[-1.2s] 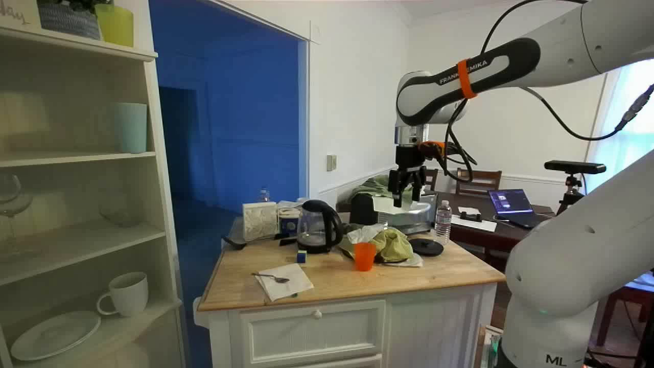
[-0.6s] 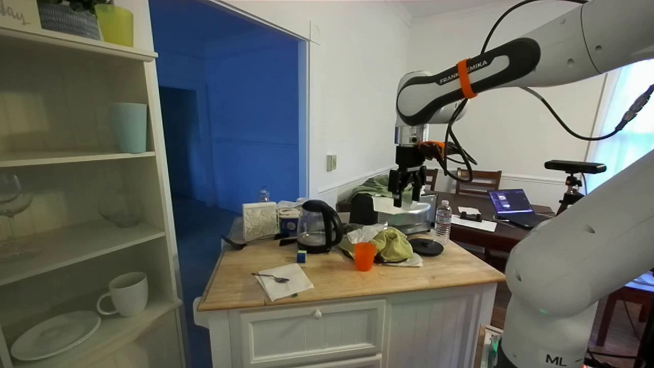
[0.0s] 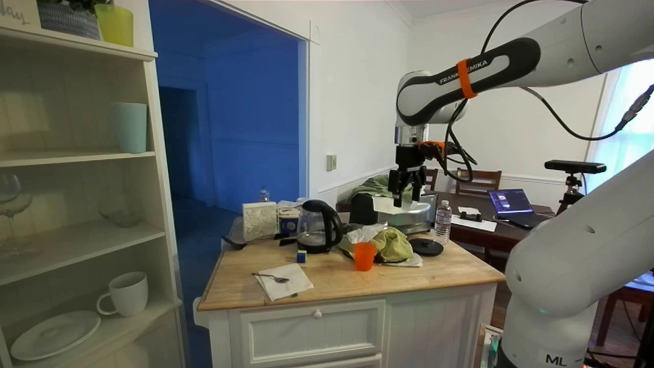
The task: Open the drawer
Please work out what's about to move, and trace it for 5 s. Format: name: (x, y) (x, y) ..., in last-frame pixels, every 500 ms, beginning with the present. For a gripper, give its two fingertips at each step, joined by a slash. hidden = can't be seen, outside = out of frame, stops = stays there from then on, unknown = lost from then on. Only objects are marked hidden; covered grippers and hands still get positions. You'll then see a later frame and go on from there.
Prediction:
gripper: (416, 200)/(398, 206) (399, 226)/(376, 236) (365, 256)/(335, 261) (353, 276)/(324, 282) (357, 282)/(329, 290) (357, 287)/(328, 290) (353, 298)/(324, 300) (346, 310)/(318, 312) (337, 314)/(310, 316) (332, 313)/(305, 314) (325, 316)/(307, 317)

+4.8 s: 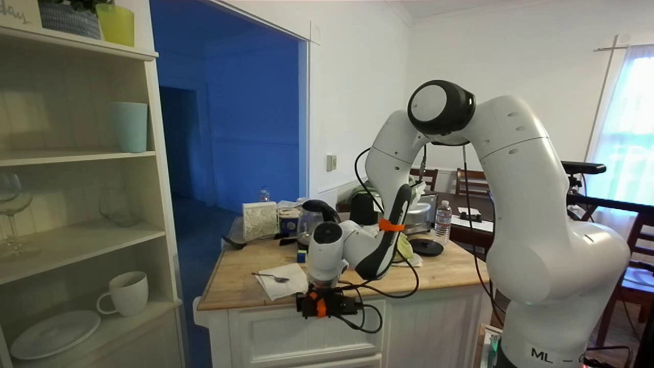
white drawer: (314, 333) (314, 333) (314, 335) (316, 340) (317, 342) stops
gripper: (328, 315)/(306, 316) (321, 318)/(311, 318) (322, 323)/(313, 324) (327, 351)/(317, 352) (329, 359)/(319, 360) outside outside outside outside (354, 366)/outside (345, 298)/(313, 301)

